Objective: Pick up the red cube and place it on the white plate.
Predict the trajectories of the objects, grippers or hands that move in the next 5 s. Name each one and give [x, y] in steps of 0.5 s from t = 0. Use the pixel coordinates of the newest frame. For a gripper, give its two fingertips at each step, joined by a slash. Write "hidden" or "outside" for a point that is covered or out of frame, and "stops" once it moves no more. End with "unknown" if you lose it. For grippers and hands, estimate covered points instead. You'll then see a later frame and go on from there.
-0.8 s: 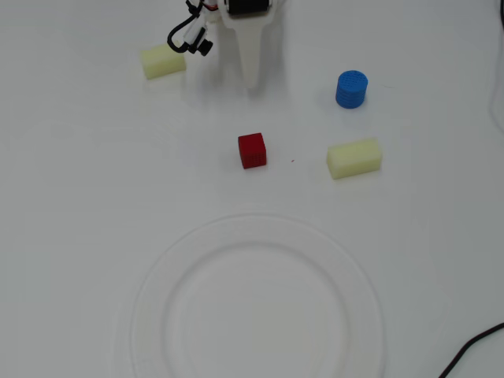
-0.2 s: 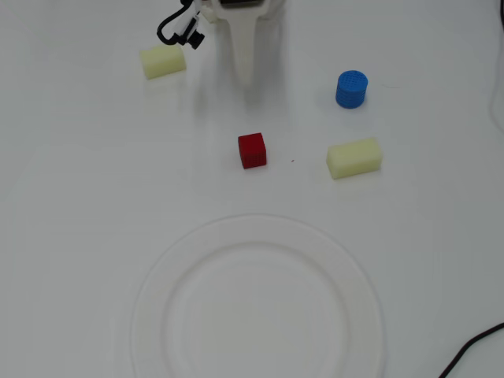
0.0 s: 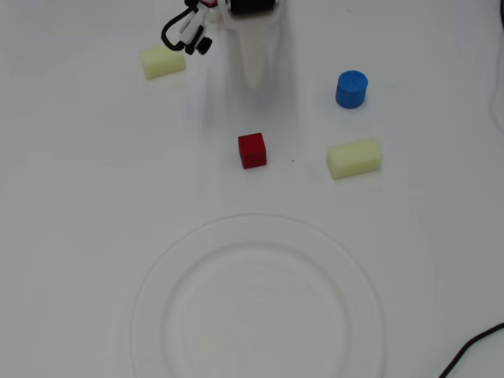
red cube: [252, 150] [252, 150] [252, 150] [251, 149] [252, 157] [268, 202] [257, 246] [284, 287] [290, 295] stops
gripper: [255, 77]/[256, 77] [253, 114]/[272, 157] [246, 127]/[263, 170] [245, 143]/[255, 168] [238, 151]/[239, 154] [270, 203]/[270, 205] [258, 244]/[260, 253] [262, 180]/[276, 238] [249, 59]/[266, 98] [234, 63]/[230, 95] [255, 77]/[255, 84]

